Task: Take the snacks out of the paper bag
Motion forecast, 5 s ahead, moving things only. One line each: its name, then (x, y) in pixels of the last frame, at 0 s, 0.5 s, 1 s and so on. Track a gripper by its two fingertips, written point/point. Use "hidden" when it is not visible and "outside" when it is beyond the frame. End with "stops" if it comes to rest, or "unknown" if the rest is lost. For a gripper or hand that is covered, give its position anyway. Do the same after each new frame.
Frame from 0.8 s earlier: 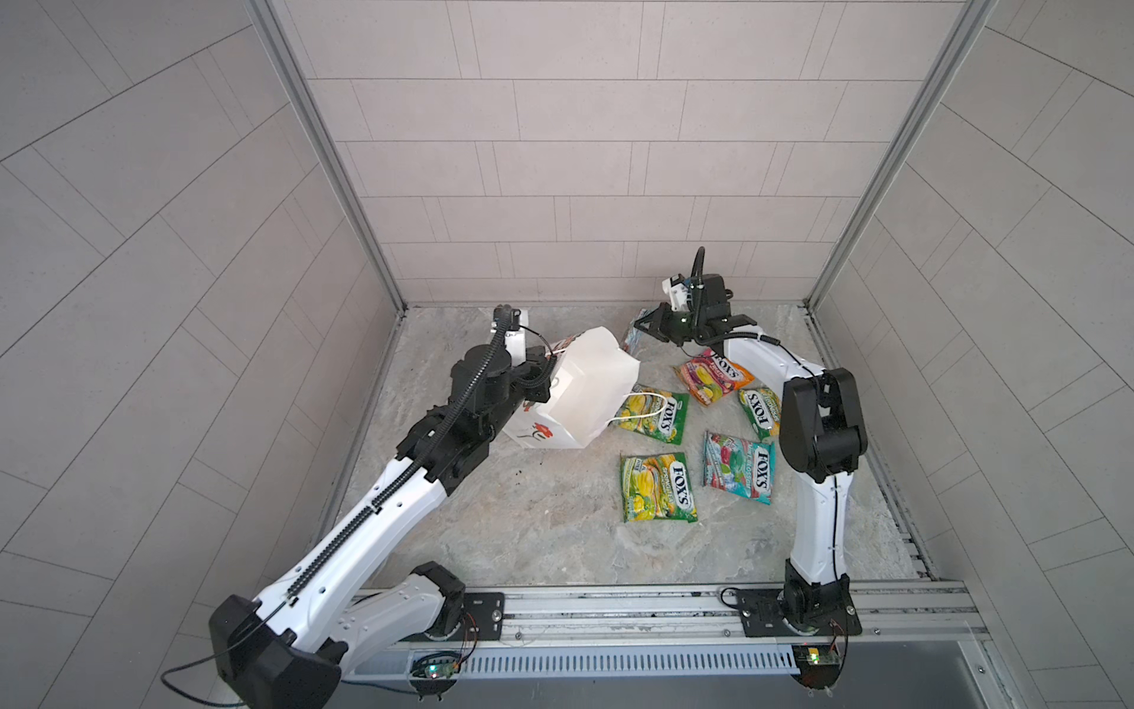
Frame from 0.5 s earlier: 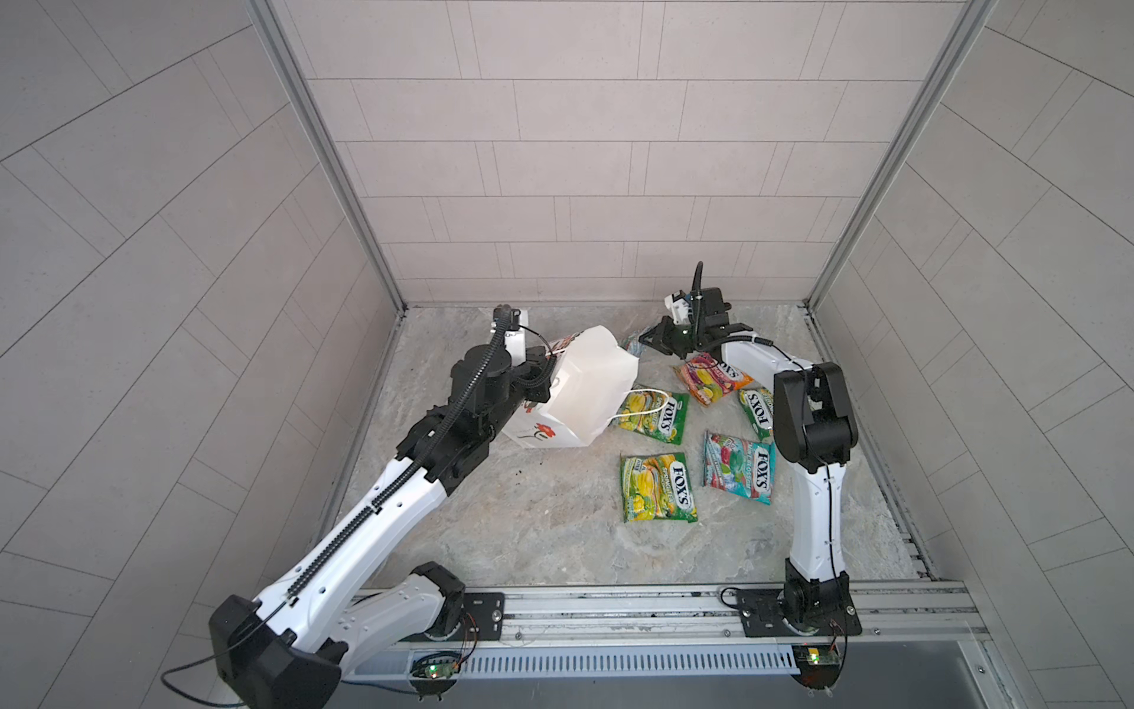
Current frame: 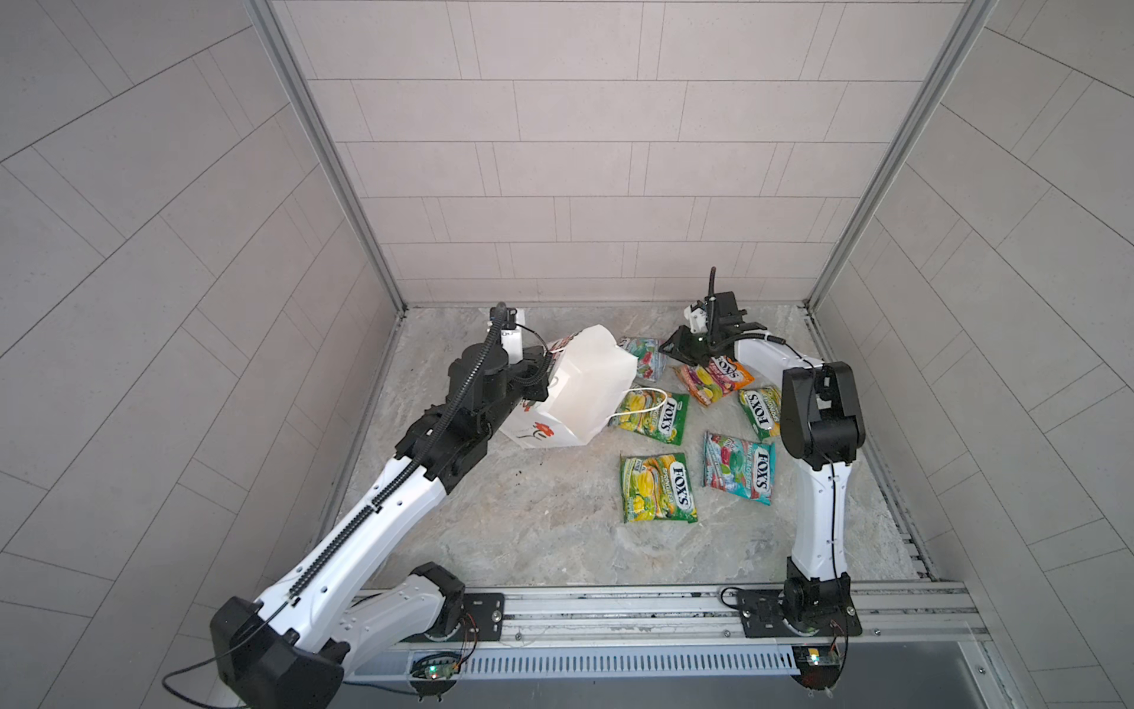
white paper bag with flower print: (571, 390) (572, 392) (583, 393) (594, 394) (604, 395) (590, 394) (574, 393) (563, 393) stops
left gripper: (551, 354)/(551, 362) (553, 351)/(553, 360) (564, 343)/(563, 352) (575, 334)/(573, 343) (587, 326)/(583, 335) (553, 329)/(550, 338) (531, 337)/(527, 350) (519, 343)/(518, 368) (483, 358)/(501, 381) (419, 407)/(477, 400) (405, 430)/(482, 412)
right gripper: (659, 346)/(668, 354) (672, 349)/(680, 360) (683, 365)/(691, 376) (694, 381)/(702, 393) (705, 397)/(712, 409) (705, 397)/(712, 409) (705, 399)/(712, 412) (709, 405)/(717, 418) (726, 413)/(745, 422) (753, 423)/(795, 422) (763, 424)/(823, 427)

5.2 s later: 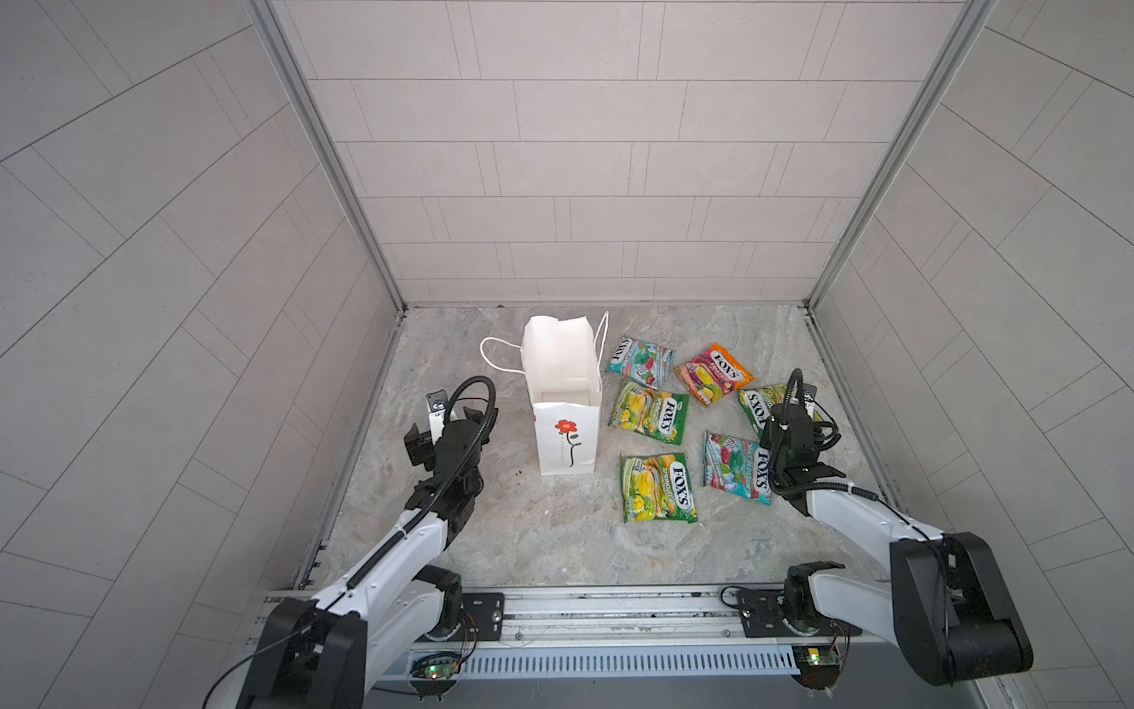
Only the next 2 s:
left gripper: (413, 432)/(491, 415) (422, 425)/(497, 412) (424, 418)/(497, 404) stops
right gripper: (762, 422)/(827, 431) (755, 413)/(819, 426) (748, 407)/(813, 423) stops

